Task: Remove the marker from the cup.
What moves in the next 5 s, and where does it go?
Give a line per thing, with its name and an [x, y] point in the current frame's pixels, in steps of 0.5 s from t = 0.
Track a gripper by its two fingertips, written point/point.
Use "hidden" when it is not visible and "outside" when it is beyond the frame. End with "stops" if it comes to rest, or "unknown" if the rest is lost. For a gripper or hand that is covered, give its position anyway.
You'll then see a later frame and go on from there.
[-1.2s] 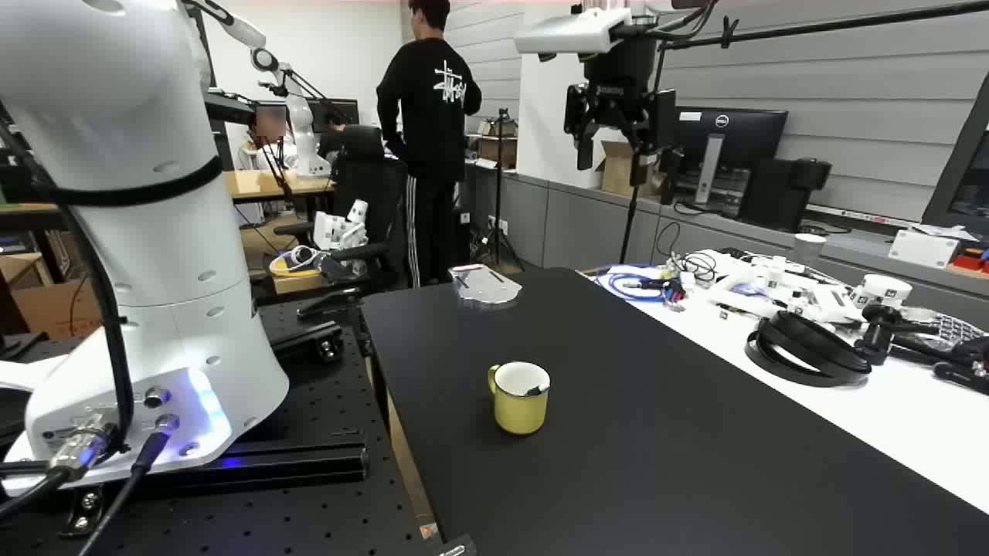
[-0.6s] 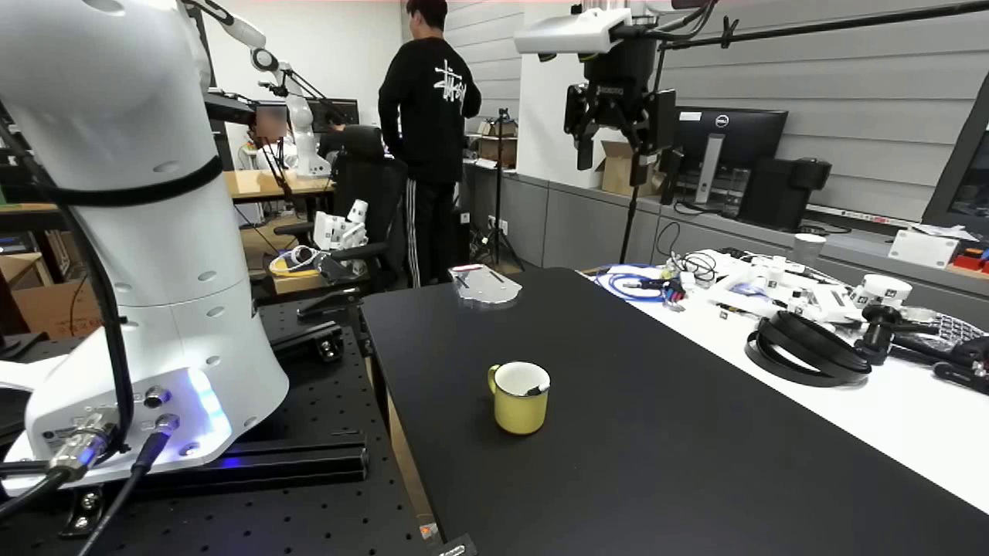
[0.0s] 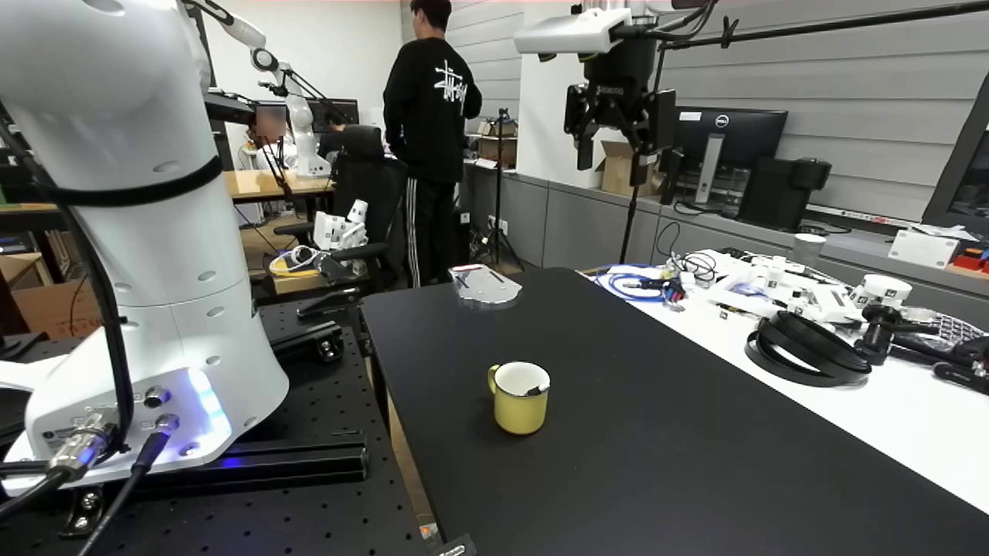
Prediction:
gripper: [638, 183]/[589, 169] [638, 183]/[589, 169] [630, 212]/[589, 190] [603, 285]/[577, 250] [580, 353]/[574, 311] [571, 377]/[577, 336] [565, 403]/[577, 363] [553, 405]/[566, 367] [546, 396]/[559, 360] [547, 394]/[555, 373] [550, 387]/[552, 383]

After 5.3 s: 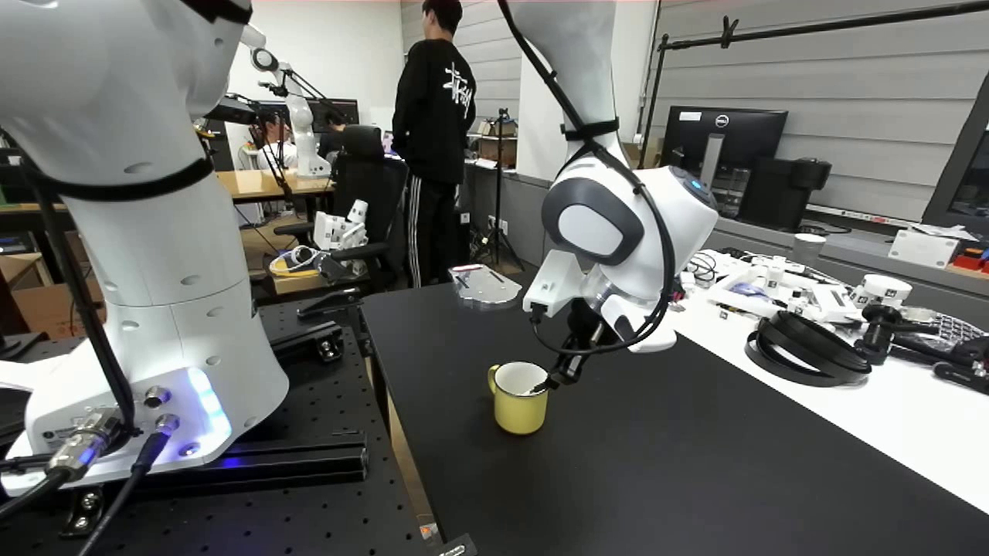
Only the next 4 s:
marker with black cap: [525, 395] [555, 358] [602, 345] [650, 384] [666, 441] [662, 485] [640, 505] stops
gripper: [553, 385]/[554, 381] [578, 345]/[579, 340] [625, 323]/[625, 318] [697, 376]/[699, 370] [711, 444]/[715, 437] [684, 504]/[688, 498] [670, 534]/[677, 525] [691, 506]/[710, 468] [713, 413]/[729, 359]

